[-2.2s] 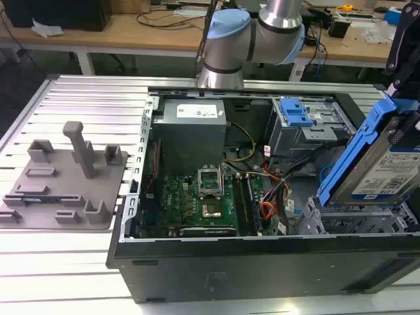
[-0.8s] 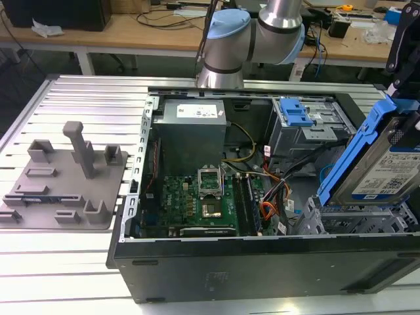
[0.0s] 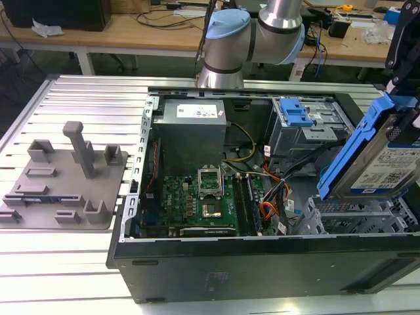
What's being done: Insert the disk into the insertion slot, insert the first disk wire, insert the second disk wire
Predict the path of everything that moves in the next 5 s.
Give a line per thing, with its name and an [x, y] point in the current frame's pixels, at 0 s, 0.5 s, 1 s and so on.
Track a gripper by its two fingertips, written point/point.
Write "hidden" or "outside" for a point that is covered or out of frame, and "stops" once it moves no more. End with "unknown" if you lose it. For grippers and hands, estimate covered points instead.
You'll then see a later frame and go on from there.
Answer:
hard disk in blue caddy: [389, 149] [389, 148] [390, 148] [391, 148] [391, 148] [392, 148] [391, 150] [390, 152] [389, 155] [388, 157] [387, 159]
gripper: [383, 118]/[396, 136] [382, 117]/[395, 135] [386, 117]/[399, 135] [390, 118]/[403, 136] [386, 116]/[399, 134] [385, 119]/[398, 136] [384, 121]/[397, 138] [383, 123]/[396, 140] [381, 125]/[394, 143] [380, 128]/[393, 146] [379, 131]/[392, 148]

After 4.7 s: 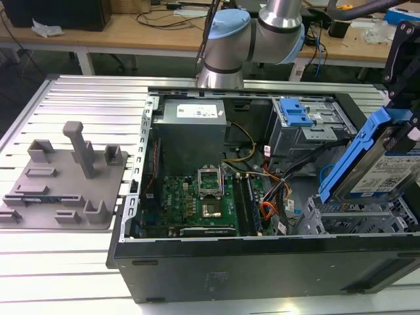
hard disk in blue caddy: [388, 157] [386, 160] [384, 163] [382, 166] [380, 169] [377, 173] [375, 176] [373, 179] [369, 183] [355, 201] [337, 222]
gripper: [380, 129]/[392, 147] [379, 132]/[391, 149] [376, 135]/[388, 153] [374, 138]/[386, 156] [372, 141]/[384, 158] [370, 144]/[381, 161] [367, 148]/[378, 165] [365, 152]/[375, 169] [362, 156]/[372, 173] [359, 156]/[371, 179] [357, 152]/[374, 182]

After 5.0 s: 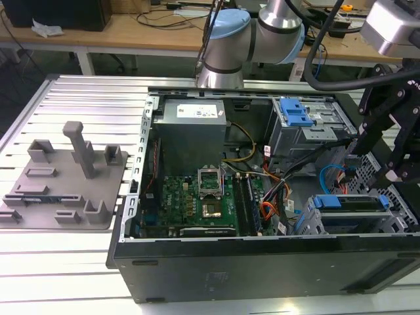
gripper: [357, 152]/[374, 182] [357, 152]/[374, 182] [357, 152]/[374, 182] [357, 152]/[374, 182] [356, 150]/[373, 180] [356, 151]/[374, 179] [364, 166]/[388, 192] [373, 169]/[397, 194] [368, 168]/[390, 192] [358, 154]/[378, 172] [347, 140]/[365, 155]

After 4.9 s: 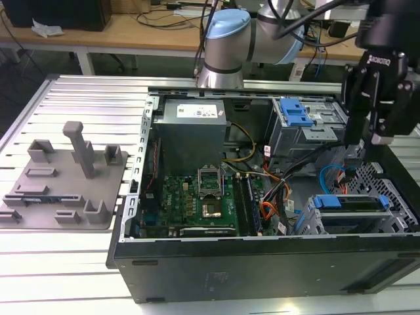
gripper: [349, 143]/[367, 159] [356, 135]/[374, 149] [360, 137]/[378, 150] [358, 139]/[373, 153] [350, 133]/[364, 144] [348, 135]/[362, 147] [348, 140]/[362, 151] [346, 145]/[360, 156] [348, 152]/[356, 158] [349, 154]/[357, 160] [349, 155]/[357, 161]

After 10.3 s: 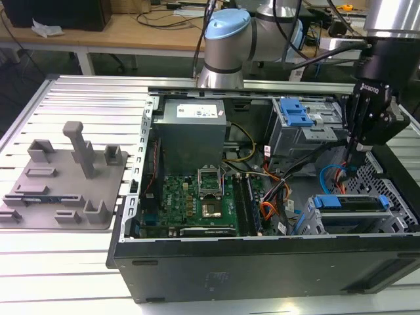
red-orange disk wire with black connector: [342, 172] [343, 175] [345, 179] [346, 180] [346, 180] [348, 181] [350, 182] [352, 183] stops
gripper: [351, 159]/[353, 161] [354, 164]/[356, 167] [359, 174]/[362, 177] [361, 176]/[363, 179] [359, 173]/[361, 176] [363, 178]/[366, 181] [366, 182]/[368, 185] stops

